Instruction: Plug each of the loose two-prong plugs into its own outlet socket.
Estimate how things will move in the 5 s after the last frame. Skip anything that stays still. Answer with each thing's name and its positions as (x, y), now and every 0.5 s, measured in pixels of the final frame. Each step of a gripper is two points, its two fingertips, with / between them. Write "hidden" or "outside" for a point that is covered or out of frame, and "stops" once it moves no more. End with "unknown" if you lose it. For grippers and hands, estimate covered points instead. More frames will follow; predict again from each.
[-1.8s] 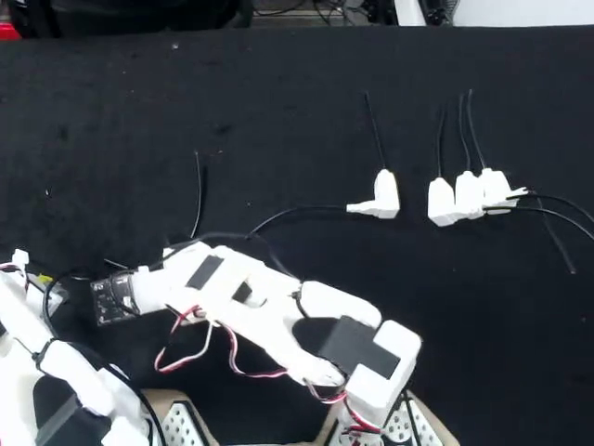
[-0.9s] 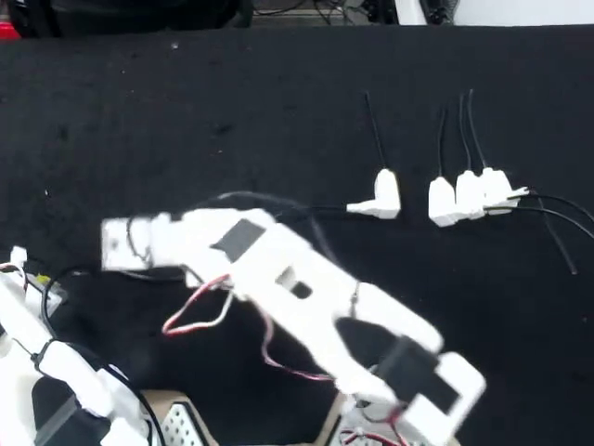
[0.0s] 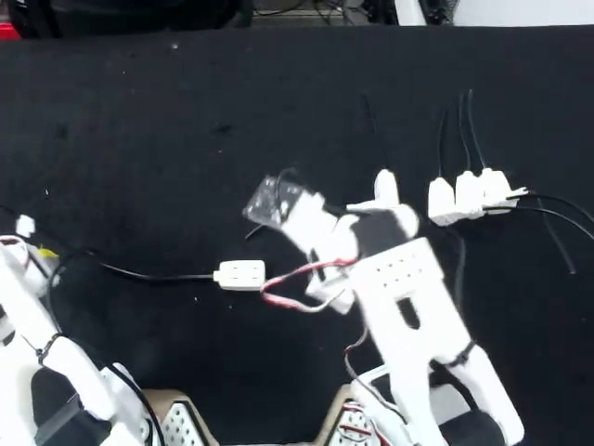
left gripper: (61, 264)/(46, 282) (50, 242)/(24, 266) (142, 263)/(108, 271) (142, 262)/(107, 271) (142, 261)/(106, 271) (142, 261)/(106, 271) (142, 261)/(106, 271) (142, 261)/(106, 271) (143, 263)/(108, 271) (142, 260)/(106, 269) (158, 251)/(115, 263)
right gripper: (341, 305)/(351, 292) (342, 321)/(352, 309) (343, 321)/(354, 308) (351, 320)/(362, 308) (359, 320)/(369, 308) (355, 329)/(366, 317) (345, 328)/(355, 316) (345, 329)/(355, 317) (343, 325)/(354, 313) (300, 313)/(310, 300) (269, 310)/(278, 296)

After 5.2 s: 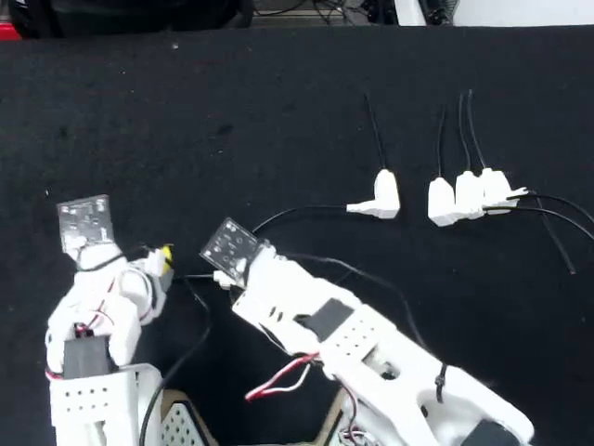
white two-prong plug with black cord: hidden hidden hidden hidden hidden hidden (263, 263) (257, 263) (257, 263) (251, 269) (255, 268)
left gripper: (169, 245)/(121, 260) (205, 251)/(156, 253) (205, 255)/(158, 257) (205, 259)/(160, 261) (198, 258)/(154, 262) (163, 241)/(115, 253) (152, 241)/(108, 256) stops
right gripper: (260, 310)/(269, 296) (249, 313)/(258, 299) (248, 308)/(258, 294) (247, 302)/(257, 289) (248, 295)/(258, 282) (254, 276)/(265, 264) (252, 270)/(263, 259) (246, 269)/(257, 260) (246, 269)/(257, 260) (239, 274)/(251, 266) (244, 273)/(255, 264)

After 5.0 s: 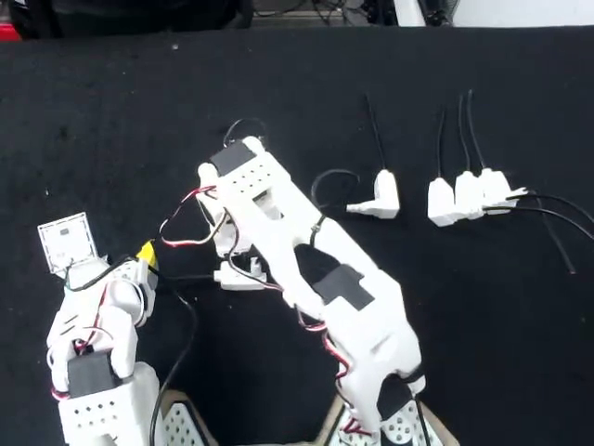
right gripper: (244, 273)/(255, 264) (244, 270)/(255, 261) (252, 272)/(259, 259) (257, 275)/(259, 260) (261, 275)/(263, 260) (259, 275)/(262, 260) (258, 275)/(261, 261) (258, 275)/(261, 260) stops

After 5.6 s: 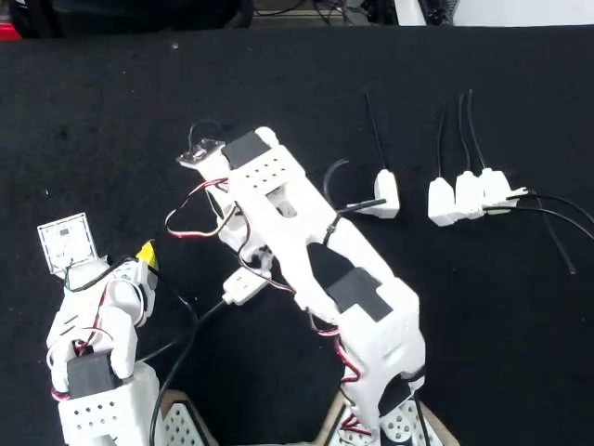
white outlet socket with black cord: (246, 282) (246, 282) (247, 286) (253, 293) (258, 299) stops
white two-prong plug with black cord: (263, 263) (259, 265) hidden hidden (266, 261) (277, 282) stops
right gripper: (255, 269)/(259, 256) (244, 270)/(247, 255) (244, 275)/(247, 260) (251, 271)/(255, 256) (259, 270)/(263, 255) (269, 290)/(272, 275) stops

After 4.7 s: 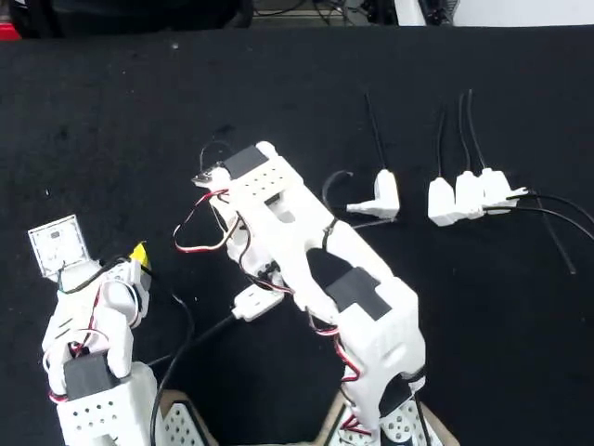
white outlet socket with black cord: (258, 298) (259, 300) (255, 290) (251, 283) (252, 288) (273, 251) (309, 212) (348, 194) (355, 190) stops
white two-prong plug with black cord: (275, 282) (275, 286) (271, 278) hidden hidden hidden hidden (364, 194) stops
left gripper: (142, 242)/(98, 259) (141, 242)/(97, 260) (140, 242)/(96, 260) (110, 246)/(71, 270) (91, 248)/(55, 276) (94, 248)/(57, 275) (95, 247)/(58, 275) (95, 247)/(58, 275) (107, 253)/(75, 273) (123, 261)/(98, 271) (141, 272)/(122, 275)
right gripper: (266, 290)/(269, 275) (266, 294)/(269, 279) (262, 287)/(265, 272) (260, 282)/(260, 266) (262, 290)/(260, 274) (280, 258)/(285, 243) (313, 221)/(323, 210) (347, 202)/(361, 195) (363, 200)/(381, 195) (374, 203)/(396, 199) (386, 222)/(408, 220)

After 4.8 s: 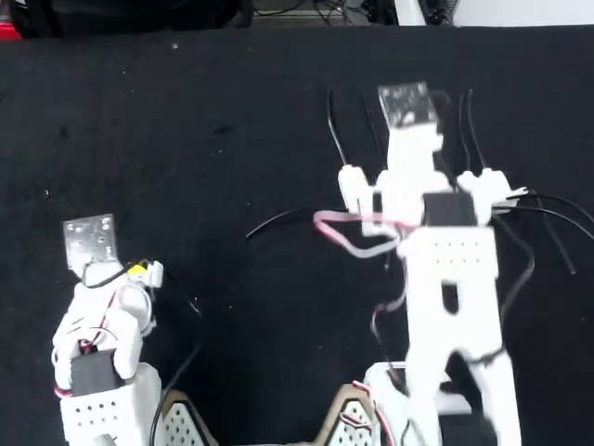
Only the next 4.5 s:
left gripper: (133, 266)/(111, 269) (153, 281)/(137, 282) (153, 281)/(137, 282) (148, 284)/(134, 285) (148, 292)/(135, 291) (160, 296)/(145, 294) stops
right gripper: (381, 204)/(405, 201) (394, 249)/(412, 249) (394, 270)/(409, 270) (394, 284)/(407, 284) stops

